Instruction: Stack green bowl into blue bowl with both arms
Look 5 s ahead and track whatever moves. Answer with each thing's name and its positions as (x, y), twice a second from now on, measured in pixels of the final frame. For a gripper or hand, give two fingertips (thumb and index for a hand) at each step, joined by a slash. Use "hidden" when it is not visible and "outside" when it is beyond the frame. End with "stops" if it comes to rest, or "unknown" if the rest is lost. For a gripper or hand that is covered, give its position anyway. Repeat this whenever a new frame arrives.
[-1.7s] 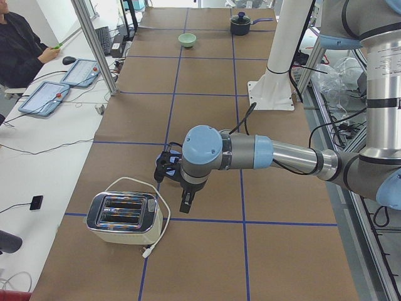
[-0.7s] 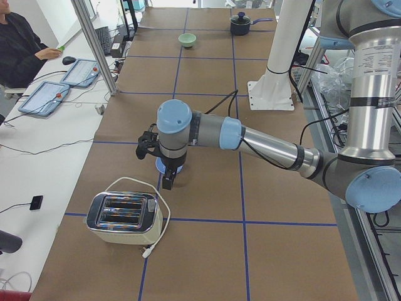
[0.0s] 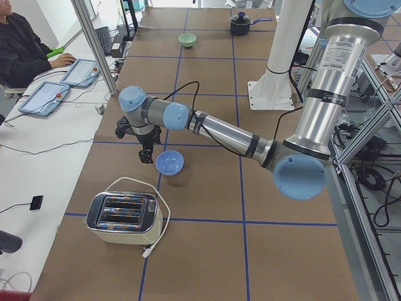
blue bowl: (170, 162) (170, 162) (170, 162) (170, 162) (170, 162) (170, 156) (170, 141) (169, 127) (172, 111) (181, 92) (187, 81)
human hand: (68, 55)/(76, 60) (67, 53)/(74, 57) (66, 51)/(73, 55) (78, 51)/(85, 53) (81, 48)/(86, 47) (75, 47)/(80, 45) (72, 50)/(78, 50) (69, 53)/(76, 56) stops
robot's left gripper: (151, 162)/(158, 145) (150, 171)/(157, 154) (155, 178)/(162, 162) (158, 181)/(165, 166) (159, 180)/(165, 167) (162, 176)/(165, 169) (163, 172)/(163, 171) (160, 155)/(160, 154) (167, 116)/(167, 116) (185, 92)/(185, 92) (191, 89)/(191, 88)
robot's right gripper: (193, 4)/outside (192, 3)/outside (191, 4)/outside (191, 4)/outside (191, 4)/outside (191, 4)/outside (191, 4)/outside (189, 6)/(188, 1) (183, 18)/(183, 13) (180, 32)/(179, 26) (180, 35)/(179, 29)

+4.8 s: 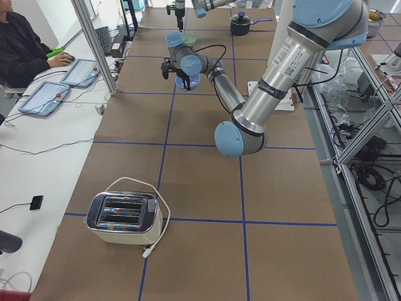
blue bowl: (187, 80) (187, 81) (187, 82) (187, 83) (186, 85) (190, 86) (193, 86) (195, 88) stops
robot's left gripper: (190, 89)/(190, 89) (192, 89)/(192, 89) (191, 91)/(190, 91) (189, 92)/(189, 92) (188, 94)/(188, 93) (190, 94)/(190, 94) (196, 94)/(195, 94) (198, 95)/(198, 95) (198, 96)/(198, 95) (199, 97)/(199, 94) (201, 98)/(200, 89)
robot's right gripper: (180, 34)/(178, 29) (181, 35)/(179, 30) (184, 39)/(183, 34) (187, 39)/(185, 34) (188, 39)/(187, 37) (189, 37)/(189, 37) (187, 36)/(187, 36) (187, 35)/(187, 35) (186, 35)/(186, 35) stops

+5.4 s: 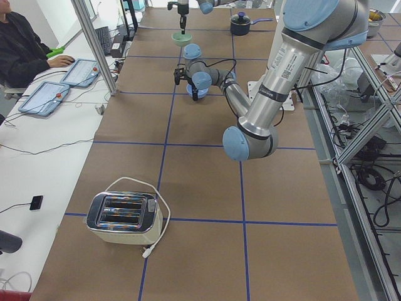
green bowl: (182, 39) (187, 55) (193, 66) (199, 74) (200, 79) (199, 81) (196, 83) (196, 84) stops
robot's left gripper: (194, 101)/(194, 88) (178, 118)/(181, 103) (169, 139)/(175, 124) (165, 151)/(173, 135) (165, 153)/(172, 136) (166, 154)/(174, 138) (167, 155)/(174, 138) (167, 155)/(174, 139) (167, 155)/(174, 139) (167, 155)/(174, 139) (163, 158)/(171, 141)
robot's right gripper: (183, 36)/(183, 36) (188, 51)/(189, 51) (196, 63)/(197, 63) (203, 72)/(203, 71) (203, 75)/(203, 75) (200, 77)/(200, 76) (197, 78)/(197, 78) (197, 78)/(197, 78) (195, 79)/(196, 78) (193, 76)/(196, 72) (182, 58)/(185, 54)

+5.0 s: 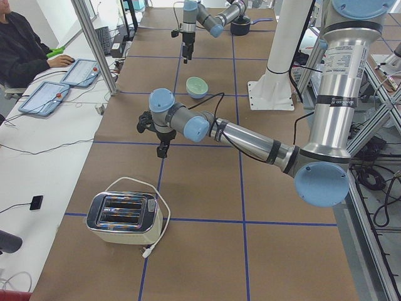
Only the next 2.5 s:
robot's left gripper: (164, 157)/(171, 140) (160, 165)/(169, 147) (158, 175)/(168, 156) (153, 194)/(164, 174) stops
robot's right gripper: (182, 59)/(186, 56) (175, 39)/(176, 35) (178, 19)/(177, 15) (183, 10)/(183, 6) (187, 8)/(186, 3) (187, 7)/(187, 1)

